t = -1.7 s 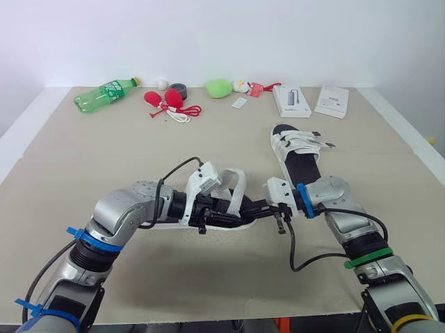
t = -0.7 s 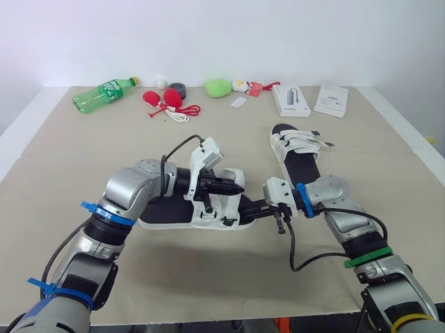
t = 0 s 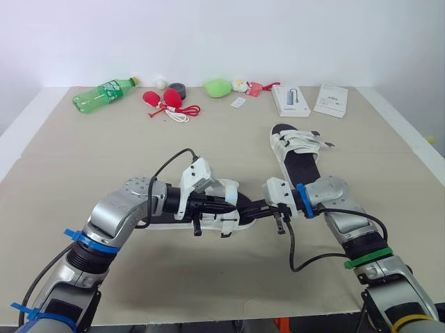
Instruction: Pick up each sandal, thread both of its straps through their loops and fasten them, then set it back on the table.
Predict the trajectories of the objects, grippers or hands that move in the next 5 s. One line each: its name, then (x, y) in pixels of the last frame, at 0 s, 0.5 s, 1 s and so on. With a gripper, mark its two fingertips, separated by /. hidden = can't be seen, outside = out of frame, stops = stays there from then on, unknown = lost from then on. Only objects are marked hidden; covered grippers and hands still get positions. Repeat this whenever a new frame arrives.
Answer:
white sandal with black insole: (199, 206) (201, 204) (203, 203) (206, 201) stops
left gripper: (236, 209)/(236, 206) (234, 221)/(234, 219) (232, 234)/(232, 231) (230, 246)/(229, 244) (230, 237)/(229, 234) (231, 238)/(231, 236) (225, 245)/(226, 232) (212, 251)/(218, 220) (201, 246)/(215, 222) (224, 246)/(233, 235) (238, 219)/(239, 216)

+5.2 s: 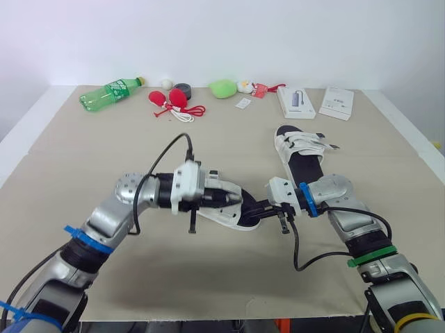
white sandal with black insole: (208, 199) (211, 193) (214, 192) (216, 191) (214, 192) (211, 193) (209, 193) (208, 193) (213, 196) (216, 196) (210, 188)
left gripper: (242, 201)/(242, 198) (240, 174)/(239, 171) (243, 176)/(242, 174) (245, 179)/(244, 171) (238, 176)/(237, 159) (236, 177)/(236, 169) (235, 174)/(235, 172) (220, 127)/(219, 124) (204, 176)/(202, 151) (208, 189)/(211, 166) (209, 179)/(215, 166)
right gripper: (243, 216)/(244, 211) (241, 213)/(242, 208) (243, 213)/(244, 208) (245, 213)/(245, 209) (243, 214)/(244, 210) (240, 215)/(240, 210) (238, 215)/(238, 210) (238, 215)/(239, 210) (275, 204)/(279, 182) (285, 204)/(291, 177) (285, 202)/(292, 175)

